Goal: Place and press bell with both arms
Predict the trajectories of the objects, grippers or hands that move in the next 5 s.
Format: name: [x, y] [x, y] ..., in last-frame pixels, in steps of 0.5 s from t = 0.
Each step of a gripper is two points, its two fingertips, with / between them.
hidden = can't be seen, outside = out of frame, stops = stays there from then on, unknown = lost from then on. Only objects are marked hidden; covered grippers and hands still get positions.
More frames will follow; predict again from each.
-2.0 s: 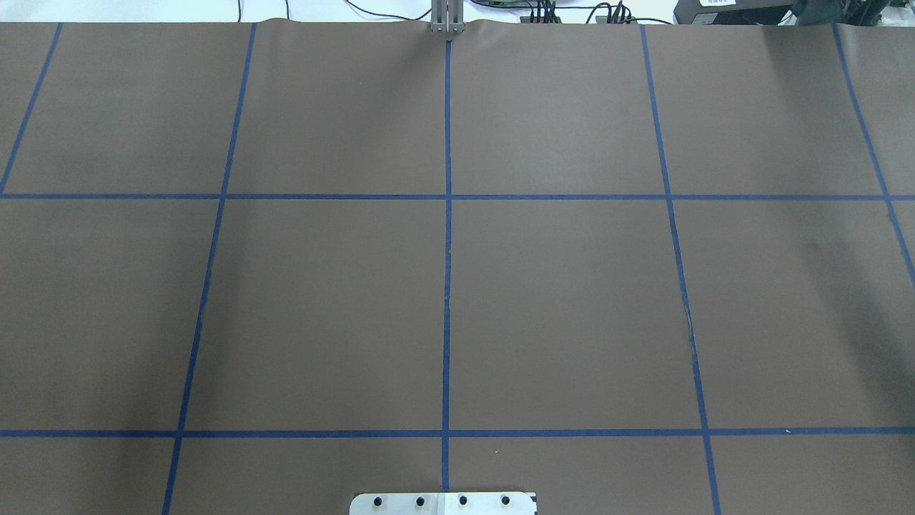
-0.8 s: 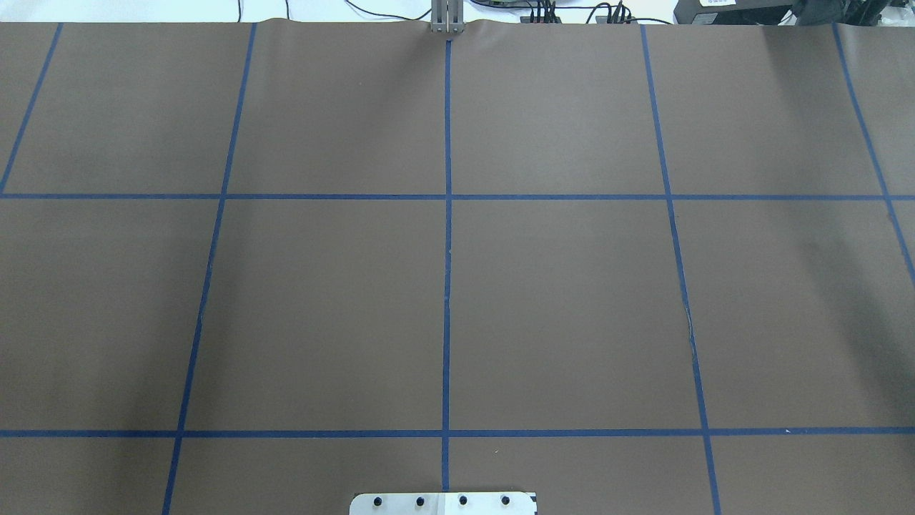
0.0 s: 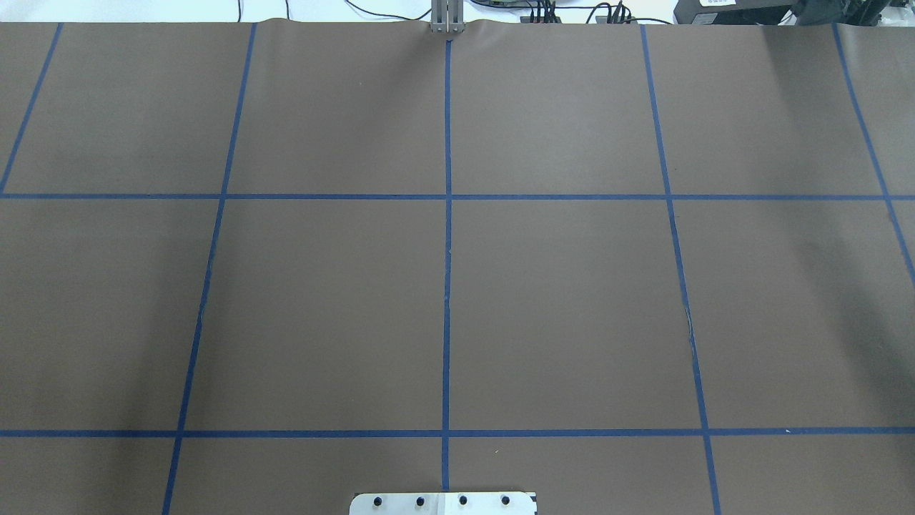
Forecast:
robot's right gripper: outside outside outside outside outside stops

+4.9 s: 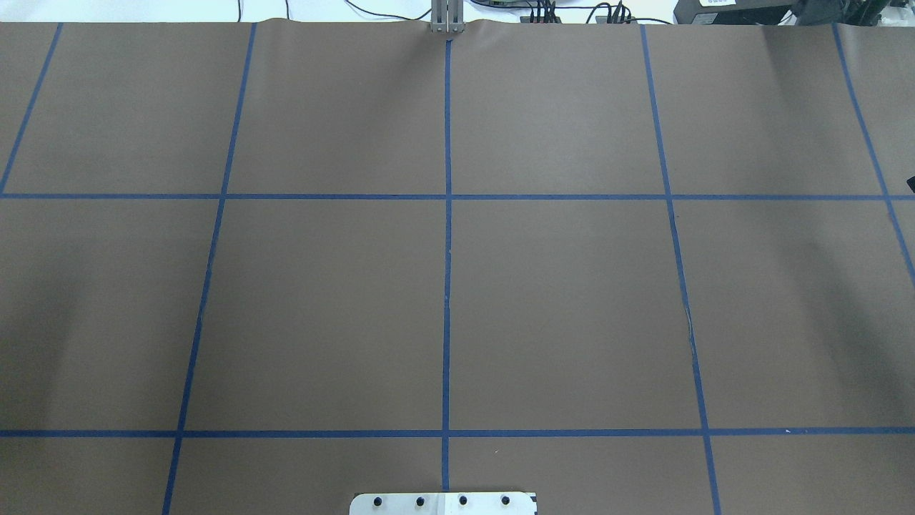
light blue bell: hidden [4, 376] [136, 287] [282, 239] [399, 249] [441, 270] [448, 278] stops
robot's left gripper: outside outside [109, 257]/[147, 262] [266, 229]/[306, 232] [390, 241]/[429, 241] [420, 266]/[457, 268] [428, 274]/[464, 275] [431, 273]/[470, 275] [417, 227]/[471, 228] [292, 186]/[347, 187] [153, 172]/[206, 178]
robot's right gripper: [913, 187]/outside [910, 184]/outside [911, 177]/outside [910, 176]/outside [906, 179]/outside [901, 183]/outside [898, 185]/outside [887, 185]/outside [811, 159]/[862, 147] [642, 159]/[694, 158] [502, 222]/[508, 222]

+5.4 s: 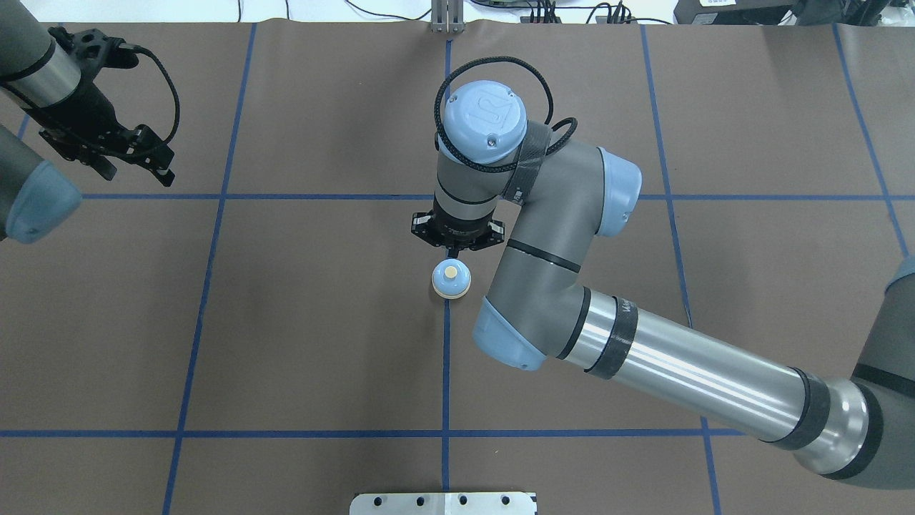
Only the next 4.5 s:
robot's left gripper: [116, 174]/[170, 181] [108, 177]/[162, 184] [108, 177]/[162, 184] [109, 175]/[163, 182] [75, 172]/[127, 183] outside/[12, 183] outside outside outside outside
robot's right gripper: [454, 252]/[454, 252] [446, 270]/[446, 270] [447, 272]/[447, 272] [459, 252]/[459, 252] [596, 205]/[597, 205] [754, 166]/[800, 166] [892, 158]/outside outside outside outside

